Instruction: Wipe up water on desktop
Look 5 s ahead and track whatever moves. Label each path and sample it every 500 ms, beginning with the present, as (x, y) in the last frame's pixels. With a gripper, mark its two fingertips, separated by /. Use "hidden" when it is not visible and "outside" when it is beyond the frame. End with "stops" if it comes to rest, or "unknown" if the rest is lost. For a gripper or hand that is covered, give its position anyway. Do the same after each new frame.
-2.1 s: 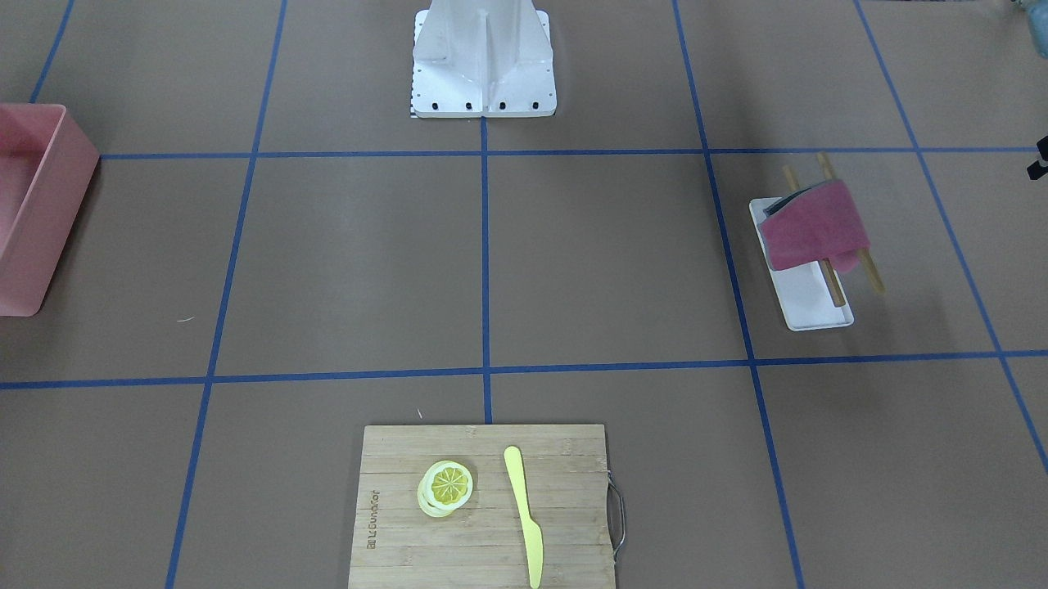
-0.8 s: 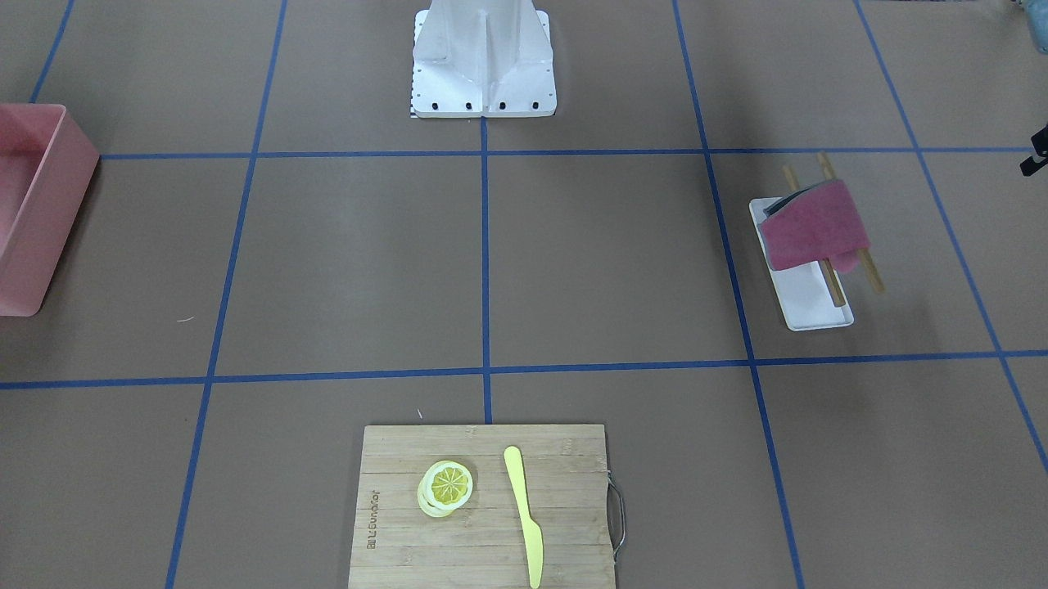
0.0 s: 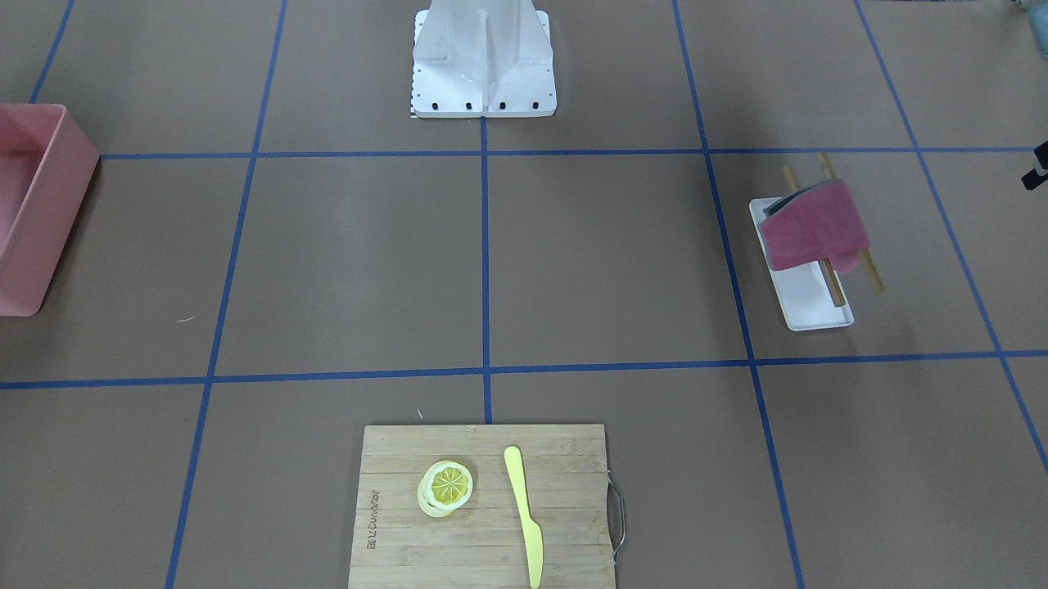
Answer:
pink cloth: (814, 226) (814, 226) (814, 226) (814, 226) (814, 226) (814, 226) (773, 220) (732, 214) (669, 213) (525, 228) (445, 239)
robot's left gripper: outside/(1028, 186) outside/(1020, 186) (1007, 213)/(957, 202) (924, 226)/(876, 221) (885, 221)/(843, 217) (861, 219)/(840, 218) (853, 216)/(846, 215) (825, 190)/(823, 190) (681, 190)/(678, 190) (505, 209)/(502, 209) (413, 219)/(410, 220)
robot's right gripper: outside outside outside outside outside outside outside outside outside (75, 200)/(16, 246) (276, 204)/(221, 252)

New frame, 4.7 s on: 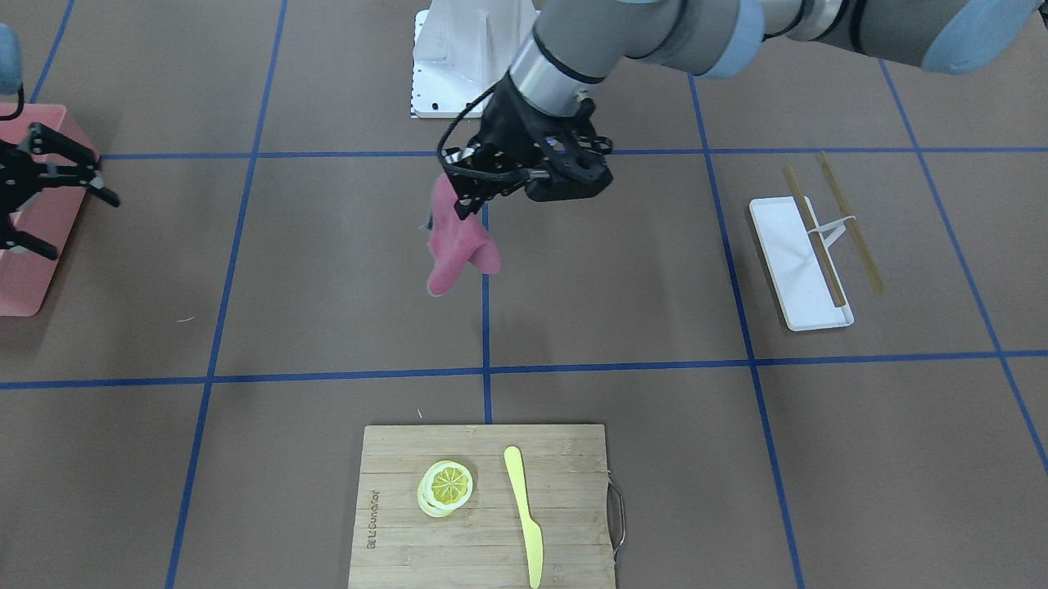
pink cloth: (458, 236) (434, 241) (410, 246) (386, 252) (364, 241) (343, 229) (322, 220) (307, 227) (292, 234) (281, 242) (311, 253)
robot's left gripper: (445, 211)/(442, 211) (400, 230)/(397, 231) (390, 229)/(387, 230) (380, 219)/(378, 220) (378, 214)/(376, 215) (380, 210)/(375, 211) (461, 201)/(411, 213) (561, 210)/(508, 221) (618, 232)/(563, 240) (633, 243)/(577, 250) (637, 239)/(580, 245)
robot's right gripper: (159, 200)/(102, 248) (341, 197)/(288, 246) (402, 187)/(350, 232) (416, 187)/(369, 224) (408, 193)/(374, 220) (384, 199)/(380, 202) (321, 195)/(317, 198) (371, 182)/(367, 184) (396, 177)/(393, 178) (268, 216)/(264, 217) (323, 231)/(320, 232)

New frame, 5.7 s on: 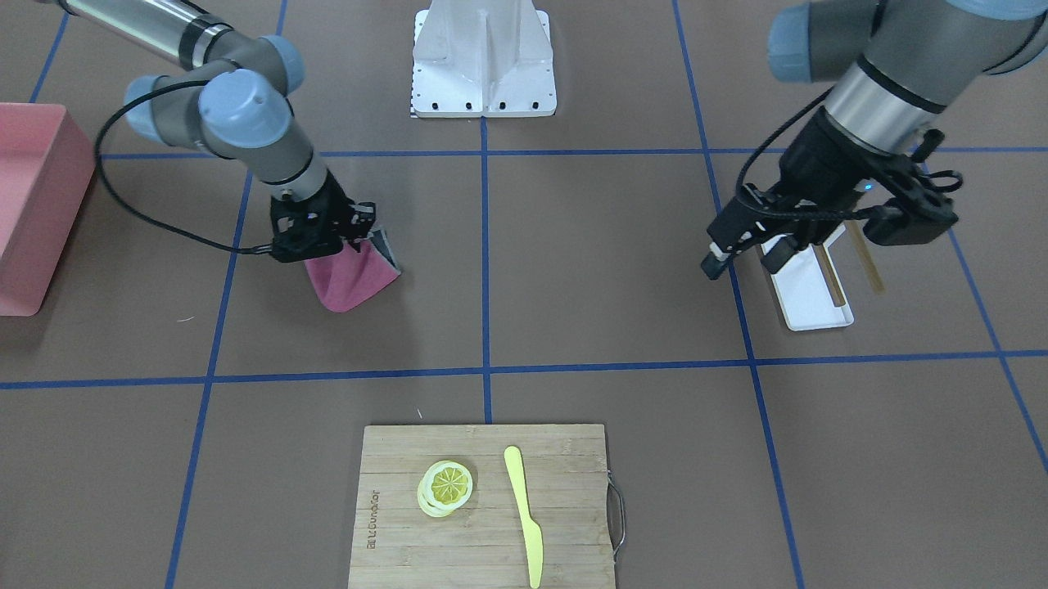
pink cloth: (352, 270) (320, 255) (288, 240) (172, 232) (47, 231) hidden (5, 201) stops
robot's left gripper: (763, 269)/(708, 272) (913, 280)/(854, 279) (1026, 286)/(957, 282) outside/(1027, 288) outside outside outside outside/(1038, 236) outside/(1017, 180) outside/(1023, 168) outside/(1022, 169)
robot's right gripper: (359, 247)/(356, 247) (227, 242)/(223, 243) (274, 212)/(270, 213) (202, 206)/(198, 206) outside outside outside outside outside outside outside

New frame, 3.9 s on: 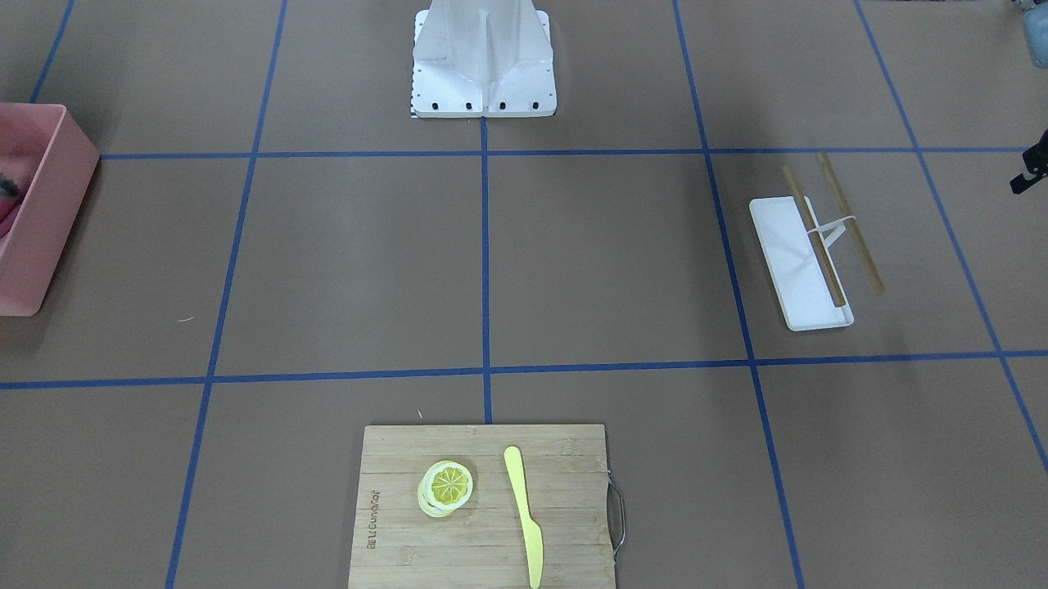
robot's left gripper: outside/(1017, 190) outside/(1023, 168) outside/(1023, 169) outside/(1021, 169) outside/(1024, 171) outside/(1025, 171) outside/(1021, 172) stops

